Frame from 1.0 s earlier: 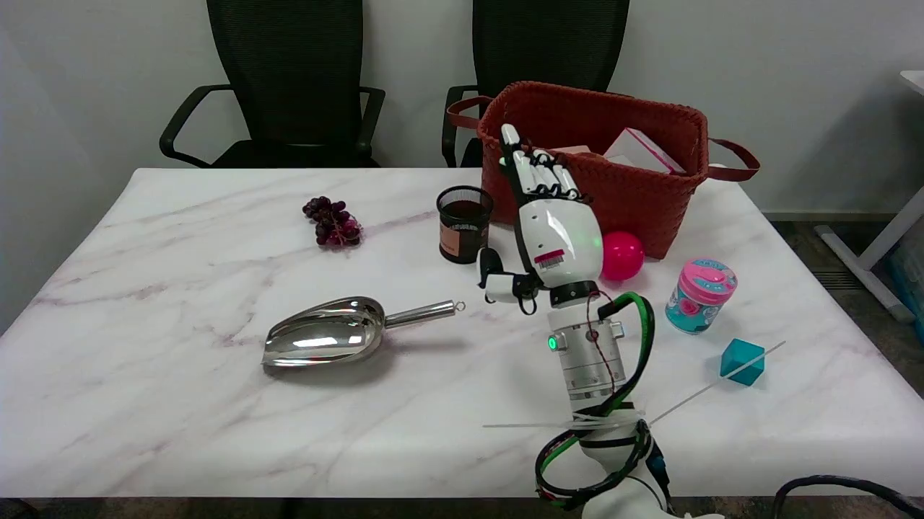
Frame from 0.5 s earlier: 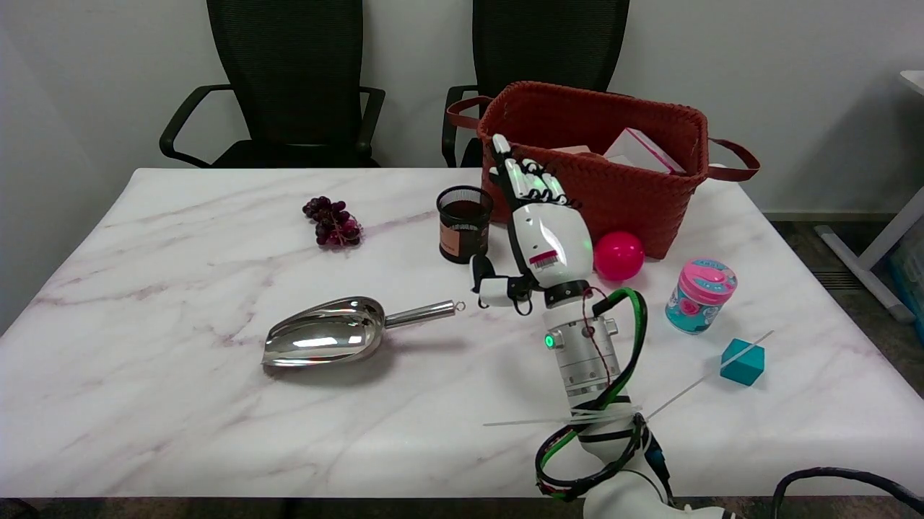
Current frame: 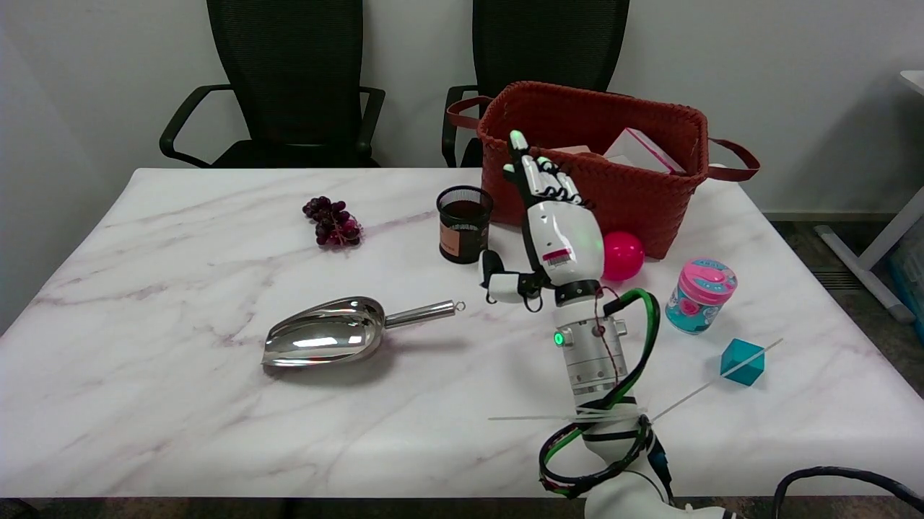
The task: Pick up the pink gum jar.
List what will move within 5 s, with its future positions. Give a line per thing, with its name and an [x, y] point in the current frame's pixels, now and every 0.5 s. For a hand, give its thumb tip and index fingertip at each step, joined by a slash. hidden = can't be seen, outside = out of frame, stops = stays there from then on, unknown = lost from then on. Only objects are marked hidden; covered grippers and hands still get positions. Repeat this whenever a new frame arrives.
white five-fingered robot hand: [488, 252]/[515, 133] [519, 242]/[577, 126] [560, 238]/[654, 127] [606, 248]/[755, 147] [625, 261]/[795, 179] [654, 257]/[809, 206] [671, 257]/[811, 227] [674, 258]/[805, 233] [672, 257]/[799, 231] [668, 260]/[789, 232] [663, 268]/[774, 238]

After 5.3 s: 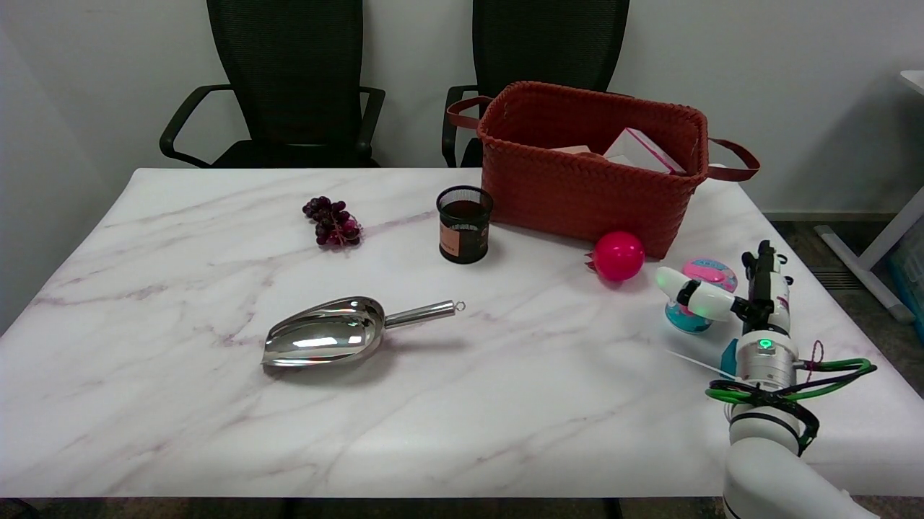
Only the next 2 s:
white five-fingered robot hand: [660, 272]/[765, 242] [661, 277]/[763, 247] [664, 281]/[761, 248] [667, 282]/[730, 255] [668, 283]/[707, 261]

